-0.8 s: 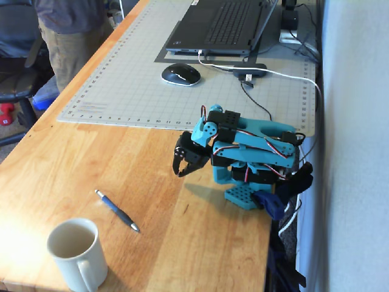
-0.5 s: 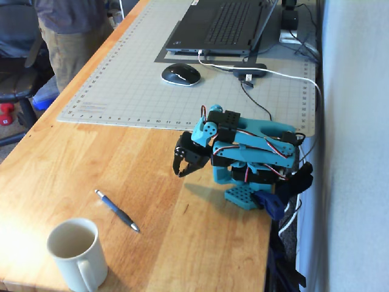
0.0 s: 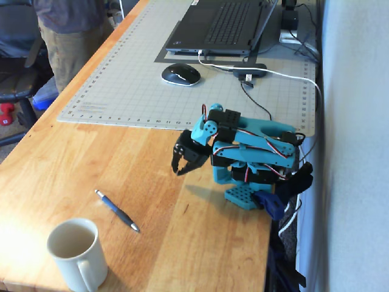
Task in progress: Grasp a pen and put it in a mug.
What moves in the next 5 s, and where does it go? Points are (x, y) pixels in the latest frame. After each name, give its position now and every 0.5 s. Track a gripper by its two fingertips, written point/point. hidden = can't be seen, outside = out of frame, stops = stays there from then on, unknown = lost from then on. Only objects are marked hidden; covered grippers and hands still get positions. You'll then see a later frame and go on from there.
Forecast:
blue and grey pen: (117, 211) (117, 211) (117, 211) (117, 211) (117, 211) (113, 214) (105, 220) (92, 209) (65, 172) (57, 169) (65, 196)
gripper: (177, 175)/(177, 175) (155, 168)/(150, 158) (126, 182)/(137, 166) (100, 203)/(121, 188) (98, 209)/(119, 194) (89, 213)/(100, 205) (89, 212)/(91, 211) (78, 201)/(80, 200) (51, 165)/(52, 164) (50, 134)/(50, 133) (63, 181)/(62, 180)

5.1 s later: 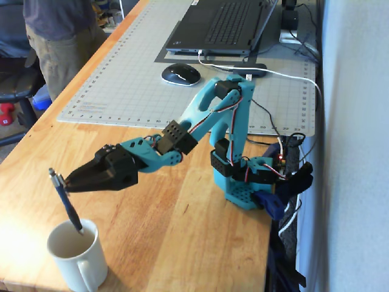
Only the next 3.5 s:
blue and grey pen: (67, 202) (71, 244) (67, 252) stops
gripper: (63, 188)/(62, 186) (61, 194)/(56, 185) (88, 189)/(84, 180) (148, 153)/(141, 148) (174, 153)/(171, 152) (178, 170)/(175, 169) (179, 170)/(178, 170) (179, 170)/(178, 170)

